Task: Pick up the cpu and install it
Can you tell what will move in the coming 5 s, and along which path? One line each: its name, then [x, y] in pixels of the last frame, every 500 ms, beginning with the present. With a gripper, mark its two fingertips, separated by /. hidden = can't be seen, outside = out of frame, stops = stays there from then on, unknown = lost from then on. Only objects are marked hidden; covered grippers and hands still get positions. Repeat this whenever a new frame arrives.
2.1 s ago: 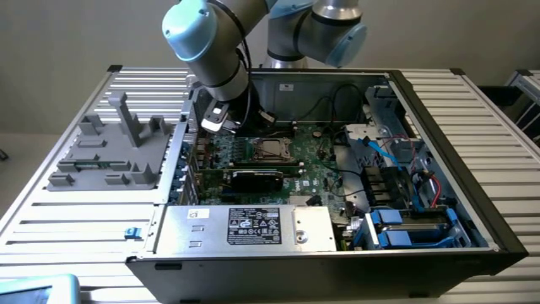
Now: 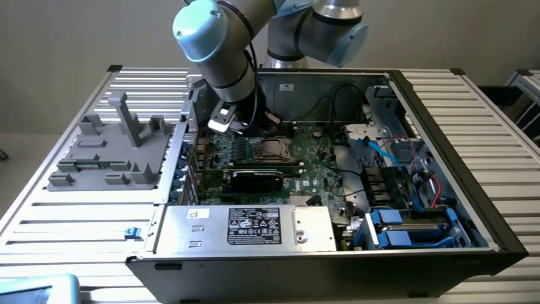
gripper: [267, 135]/[267, 135] [268, 135]/[268, 135] [270, 135]/[270, 135] [271, 135]/[271, 135] [273, 135]/[274, 135] [275, 135]/[276, 135] stops

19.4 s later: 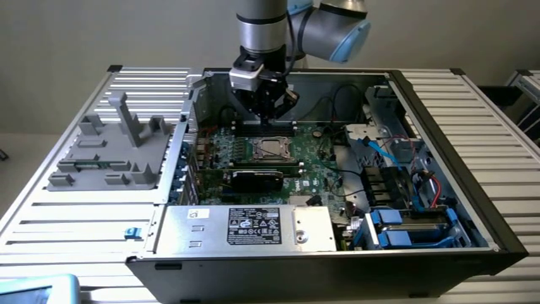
gripper: [266, 130]/[267, 130] [265, 130]/[266, 130] [265, 130]/[266, 130] [265, 130]/[266, 130] [264, 131]/[264, 131] [262, 131]/[263, 131] [262, 132]/[262, 133] [261, 136]/[262, 136] stops

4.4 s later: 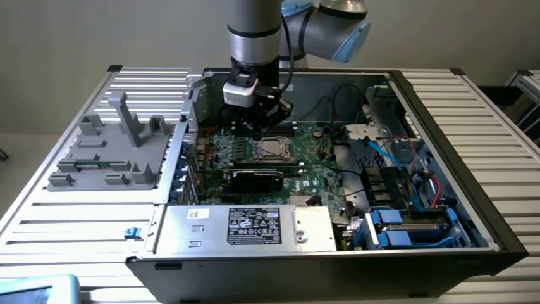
gripper: [259, 138]/[259, 138] [258, 138]/[259, 139] [257, 139]/[258, 139] [257, 139]/[257, 140] [256, 143]/[257, 143] [256, 144]/[257, 144] [256, 146]/[256, 146] [256, 147]/[256, 147] [256, 149]/[256, 149] [255, 152]/[256, 152] [255, 153]/[255, 154]

